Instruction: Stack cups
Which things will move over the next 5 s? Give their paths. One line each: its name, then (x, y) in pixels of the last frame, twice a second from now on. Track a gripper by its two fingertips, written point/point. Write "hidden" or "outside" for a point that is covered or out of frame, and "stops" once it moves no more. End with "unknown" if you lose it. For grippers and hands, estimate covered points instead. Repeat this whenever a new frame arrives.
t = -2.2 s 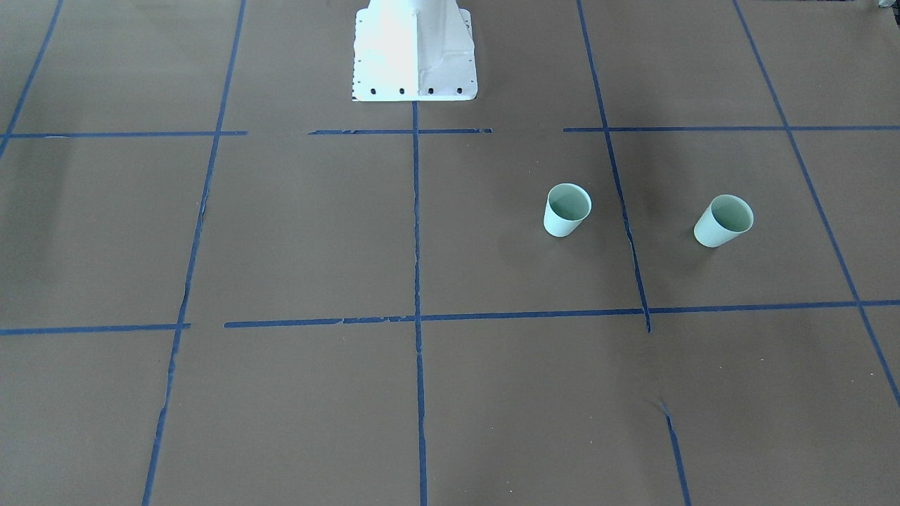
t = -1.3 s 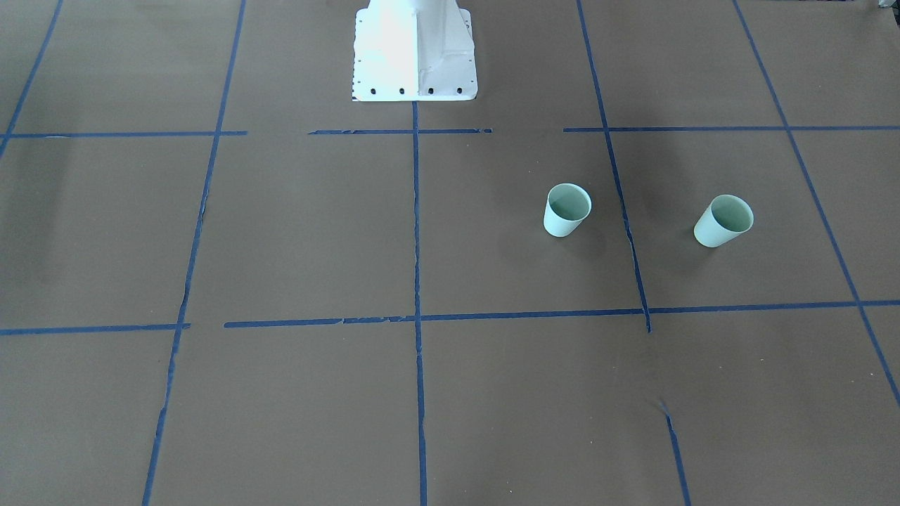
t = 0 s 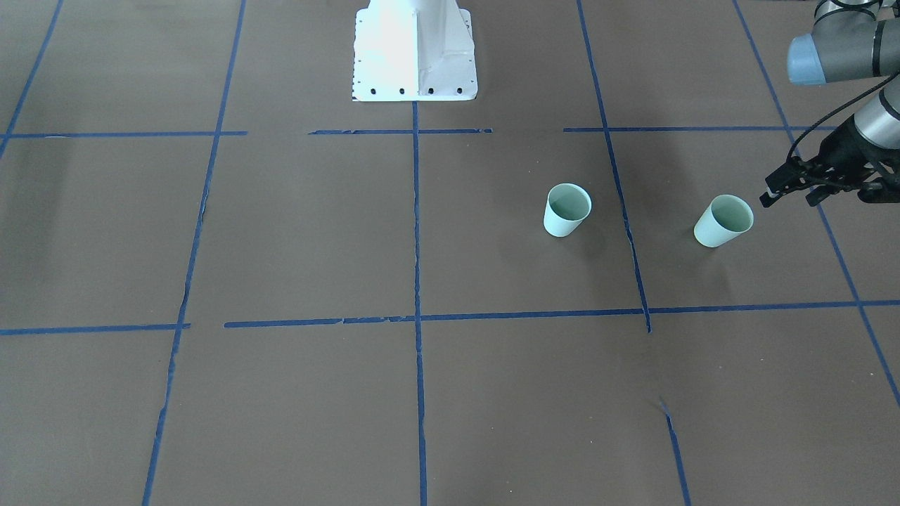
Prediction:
mint green cup: (723, 221) (723, 221) (723, 220) (724, 216) (724, 211) (694, 188) (663, 163) (629, 159) (591, 173) (579, 181) (581, 184)
robot's left gripper: (809, 203)/(765, 204) (788, 211)/(744, 212) (772, 216)/(728, 216) (755, 222)/(728, 222) (740, 215)/(739, 215) (765, 178)/(763, 178) (723, 155)/(722, 155) (619, 154)/(617, 155) (596, 174)/(595, 174) (601, 181)/(600, 181) (602, 183)/(600, 183)

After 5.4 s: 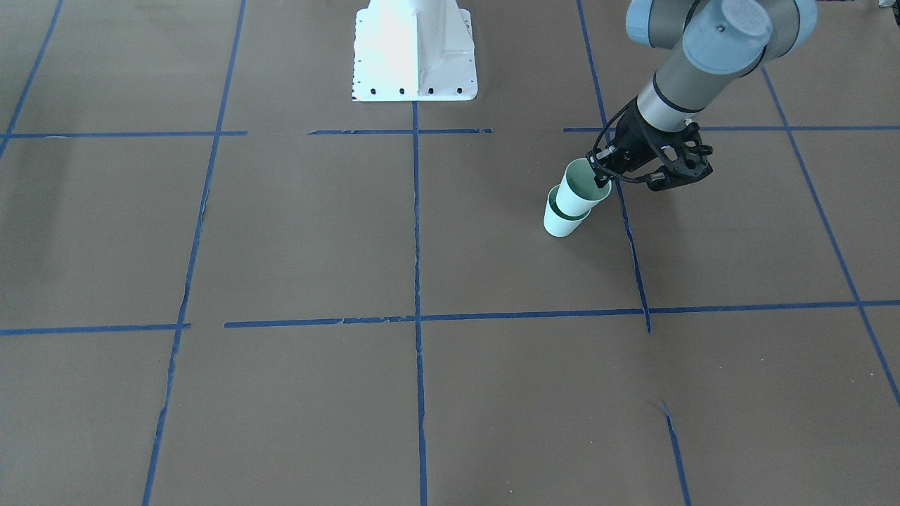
mint green cup: (582, 187) (570, 203) stops
robot's left gripper: (597, 184)/(596, 184) (605, 183)/(580, 187) (645, 180)/(597, 182) (776, 204)/(719, 199) outside/(878, 203) outside outside outside stops

